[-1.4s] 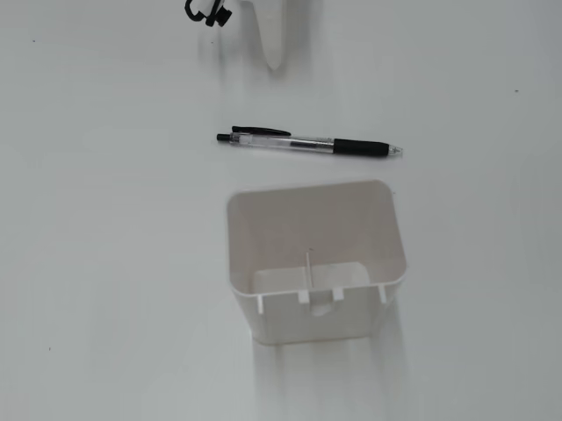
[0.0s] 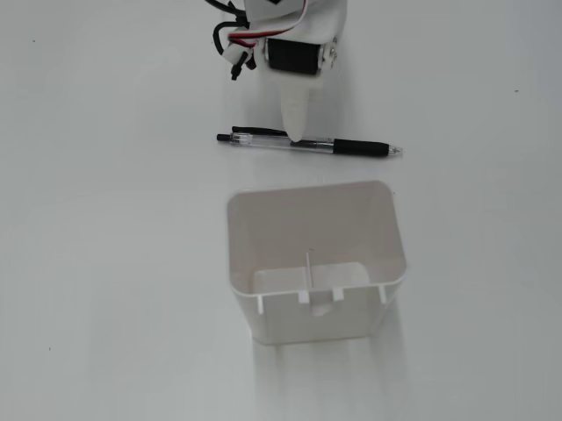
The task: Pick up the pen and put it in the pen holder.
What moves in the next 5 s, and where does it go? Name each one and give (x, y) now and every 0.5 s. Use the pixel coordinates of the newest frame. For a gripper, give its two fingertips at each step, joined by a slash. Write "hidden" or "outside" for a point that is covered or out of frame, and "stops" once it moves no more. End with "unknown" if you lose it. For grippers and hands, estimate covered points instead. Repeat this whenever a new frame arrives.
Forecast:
black and clear pen: (310, 145) (310, 145) (310, 145) (307, 139) (302, 119) (293, 45) (273, 100) (230, 183) (216, 203) (263, 240) (292, 268)
white robot gripper: (295, 140)/(297, 116) (301, 158)/(301, 125) (292, 163)/(294, 128) (289, 152)/(289, 129) (286, 129)/(286, 113) (285, 52)/(282, 41) (287, 105)/(271, 97) (260, 192)/(235, 186) (246, 212)/(220, 205) (269, 181)/(236, 183) outside

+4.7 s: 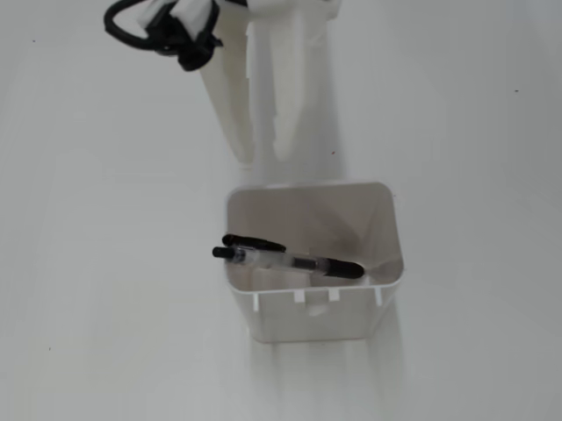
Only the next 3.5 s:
black and clear pen: (292, 261) (293, 273) stops
white robot gripper: (282, 159)/(246, 166) outside outside (265, 39)/(276, 35) (277, 69)/(280, 66) stops

